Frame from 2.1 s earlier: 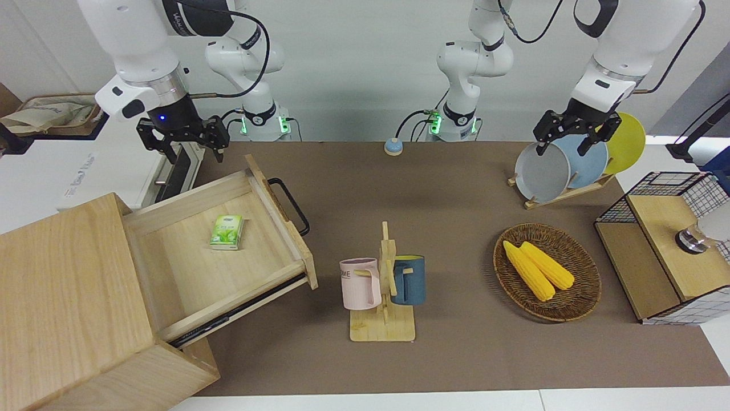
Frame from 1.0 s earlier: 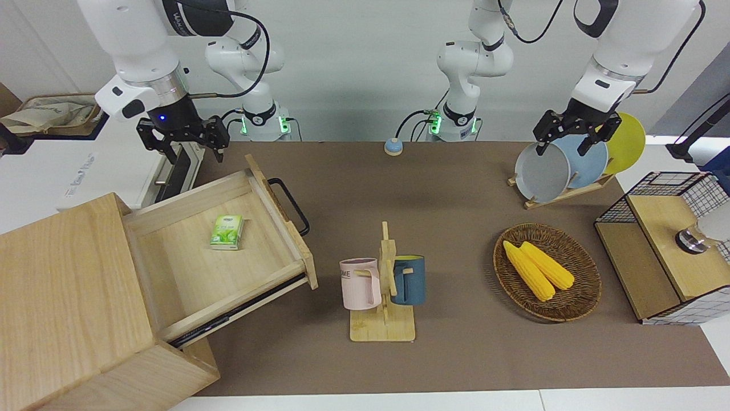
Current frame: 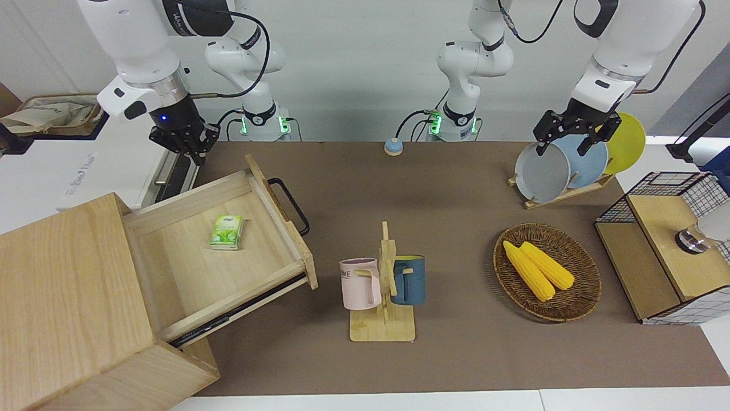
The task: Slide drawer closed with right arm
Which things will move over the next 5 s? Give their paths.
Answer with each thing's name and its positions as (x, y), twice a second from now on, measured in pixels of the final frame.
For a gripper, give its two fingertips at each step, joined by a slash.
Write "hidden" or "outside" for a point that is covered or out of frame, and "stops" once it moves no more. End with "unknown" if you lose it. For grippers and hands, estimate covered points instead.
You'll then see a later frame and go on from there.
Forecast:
wooden drawer with black handle: (217, 250) (217, 250) (217, 250) (217, 250) (217, 250) (217, 250) (217, 250) (217, 250) (207, 254) (196, 259) (186, 264)
small green packet: (227, 232) (227, 232) (227, 232) (227, 232) (227, 232) (227, 232) (227, 232) (227, 232) (216, 236) (205, 240) (195, 245)
robot's right gripper: (201, 162)/(201, 162) (201, 148)/(201, 148) (232, 133)/(233, 133) (285, 128)/(285, 128) (321, 161)/(322, 161) (333, 187)/(334, 187) (330, 200)/(331, 200) (321, 209)/(321, 209) (307, 215)/(307, 215) (297, 218)/(297, 219) (279, 227)/(279, 228)

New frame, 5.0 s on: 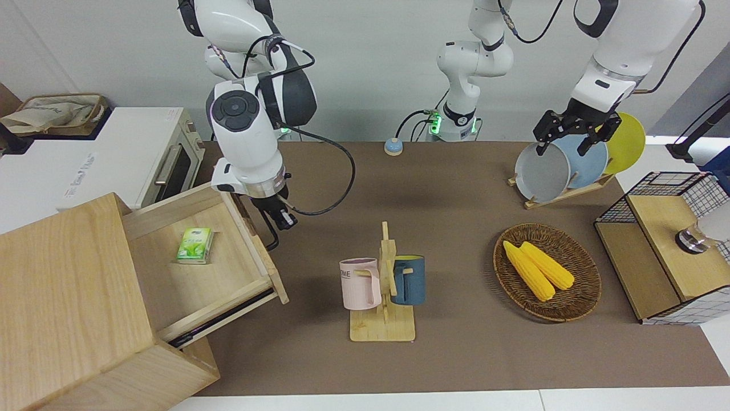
wooden drawer with black handle: (186, 264) (173, 270) (155, 277) (136, 286) (118, 293) (106, 299) (98, 303) stops
small green packet: (195, 245) (181, 251) (163, 259) (144, 268) (131, 273) hidden hidden hidden hidden hidden hidden
robot's right gripper: (279, 227)/(279, 228) (265, 233)/(265, 234) (249, 239)/(249, 239) (231, 243)/(231, 244) (214, 245)/(215, 245) (197, 246)/(198, 246) (189, 247)/(189, 247) (185, 247)/(186, 247) (186, 247)/(186, 247) (192, 247)/(192, 247) (220, 227)/(221, 227)

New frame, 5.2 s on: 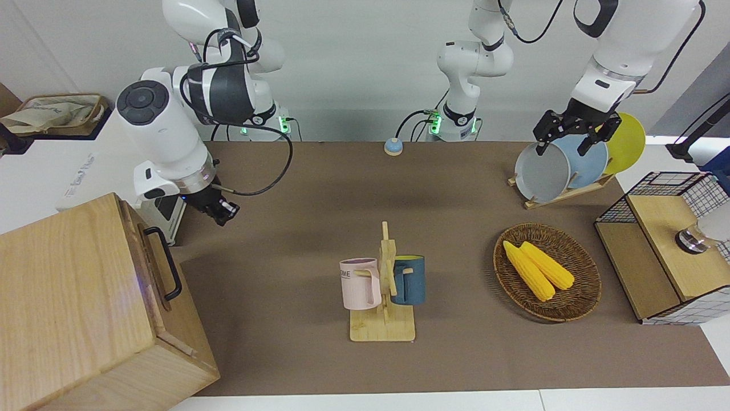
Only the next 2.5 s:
robot's right gripper: (225, 212)/(225, 212) (216, 181)/(216, 181) (212, 173)/(212, 173) (209, 170)/(210, 170) (206, 158)/(208, 158) (188, 157)/(220, 155)

